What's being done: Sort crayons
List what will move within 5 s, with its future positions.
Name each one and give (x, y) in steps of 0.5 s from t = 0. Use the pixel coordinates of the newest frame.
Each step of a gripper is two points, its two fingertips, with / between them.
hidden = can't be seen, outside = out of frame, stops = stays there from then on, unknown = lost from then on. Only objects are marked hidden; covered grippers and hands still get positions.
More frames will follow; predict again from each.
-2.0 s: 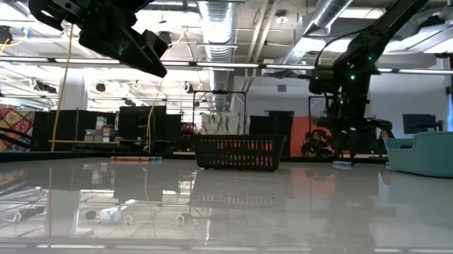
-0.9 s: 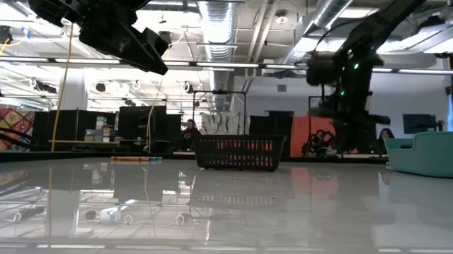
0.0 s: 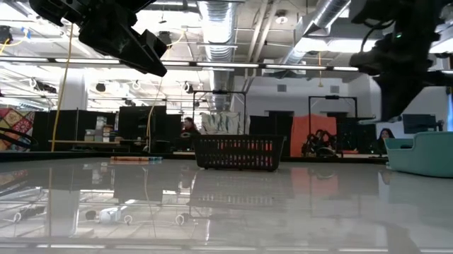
blue crayon: (375, 121) (403, 120) (429, 117) hidden hidden hidden hidden hidden hidden hidden hidden
robot's left gripper: (164, 72)/(152, 65) (165, 69)/(153, 63) (166, 68)/(154, 62) (168, 66)/(156, 60) (168, 66)/(156, 60) (168, 66)/(156, 60) (175, 58)/(164, 52) (172, 59)/(159, 52) (159, 74)/(144, 69) (155, 72)/(138, 67) (154, 71)/(137, 66)
robot's right gripper: (388, 120)/(388, 120) (420, 118)/(420, 118) (448, 116)/(448, 116) (446, 119)/(446, 119) (441, 122)/(446, 122) (408, 110)/(421, 111) (385, 111)/(396, 111) (390, 132)/(401, 130) (380, 160)/(391, 162) (397, 157)/(417, 160) (397, 154)/(417, 157)

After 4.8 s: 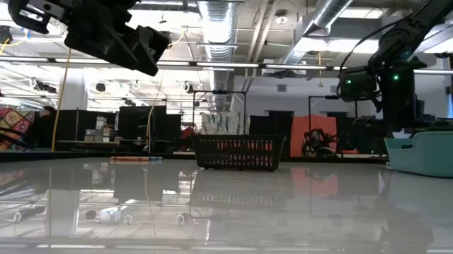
blue-green crayon: (390, 165) (390, 165) (390, 165) (390, 165) (390, 165) (389, 165) (381, 164) (367, 163) (352, 162) (342, 162) (336, 162)
robot's left gripper: (154, 71)/(137, 66) (160, 74)/(145, 71) (189, 82)/(185, 78) (195, 79)/(194, 69) (194, 83)/(193, 74) (193, 86)/(193, 78) (192, 85)/(192, 77) (193, 84)/(193, 76) (193, 85)/(193, 76) (193, 84)/(193, 75) (192, 82)/(191, 72)
robot's right gripper: (394, 157)/(416, 160) (401, 154)/(422, 156) (392, 157)/(412, 159) (398, 159)/(420, 160) (400, 169)/(421, 170) (396, 167)/(416, 167) (381, 167)/(398, 167) (368, 155)/(382, 157) (351, 157)/(365, 160) (338, 160)/(351, 158) (334, 164)/(339, 164)

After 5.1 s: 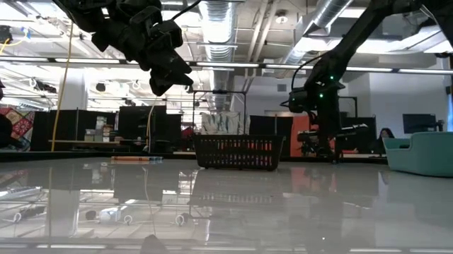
blue-green crayon: (335, 162) (338, 157) (342, 118) (389, 95) (429, 122) (425, 129) hidden hidden hidden hidden hidden
robot's left gripper: (192, 81)/(191, 72) (192, 80)/(191, 71) (192, 80)/(191, 71) (192, 80)/(190, 70) (193, 80)/(192, 71) (193, 81)/(192, 71) (191, 83)/(190, 74) (191, 84)/(189, 74) (191, 84)/(190, 75) (191, 93)/(193, 87) (189, 97)/(193, 91)
robot's right gripper: (336, 164)/(338, 164) (342, 155)/(342, 155) (343, 115)/(343, 115) (397, 93)/(397, 93) outside (434, 125)/(434, 125) (432, 144)/(432, 144) (433, 145)/(436, 144) (429, 146)/(439, 145) (438, 124)/(448, 122) (435, 109)/(443, 107)

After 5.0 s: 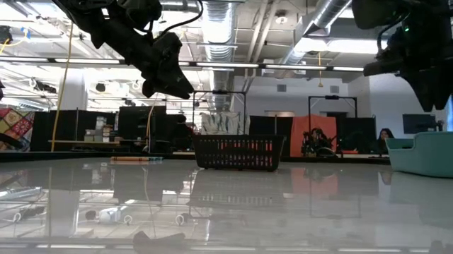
robot's right gripper: (435, 109)/(443, 107) (440, 102)/(448, 101) (434, 103)/(441, 101) (415, 104)/(420, 102) (405, 113)/(410, 111) (402, 124)/(407, 123) (399, 137)/(405, 136) (405, 152)/(411, 151) (403, 166)/(409, 166) (399, 158)/(405, 157) (410, 159)/(416, 158)

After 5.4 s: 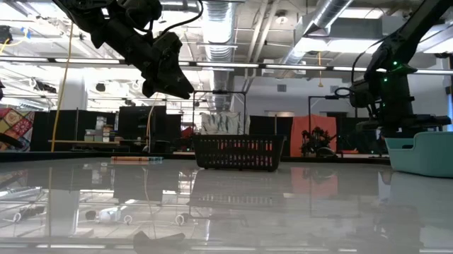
red-orange crayon: hidden hidden hidden hidden (278, 115) (249, 123) (246, 128) (250, 130) (252, 131) hidden hidden
robot's right gripper: (406, 161)/(412, 160) (417, 174)/(423, 173) (410, 168)/(410, 168) (345, 131)/(345, 131) (271, 106)/(271, 106) (241, 116)/(241, 116) (236, 119)/(236, 119) (239, 122)/(239, 122) (241, 123)/(241, 123) (241, 126)/(241, 125) (248, 73)/(250, 72)

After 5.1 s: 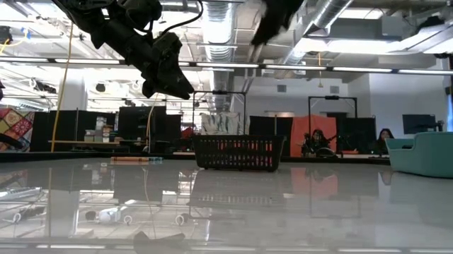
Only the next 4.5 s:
light blue crayon: (151, 159) (151, 159) (151, 159) (151, 159) (151, 159) (163, 150) (192, 126) (221, 103) (254, 59) hidden
robot's left gripper: (189, 97)/(193, 92) (175, 107)/(179, 105) (157, 116)/(160, 117) (157, 138)/(159, 139) (152, 151)/(153, 153) (152, 159)/(153, 160) (156, 161)/(156, 161) (203, 128)/(203, 128) (261, 41)/(261, 41) outside
robot's right gripper: (252, 46)/(254, 47) outside outside outside outside outside outside outside (309, 18)/(316, 24) (266, 1)/(272, 10)

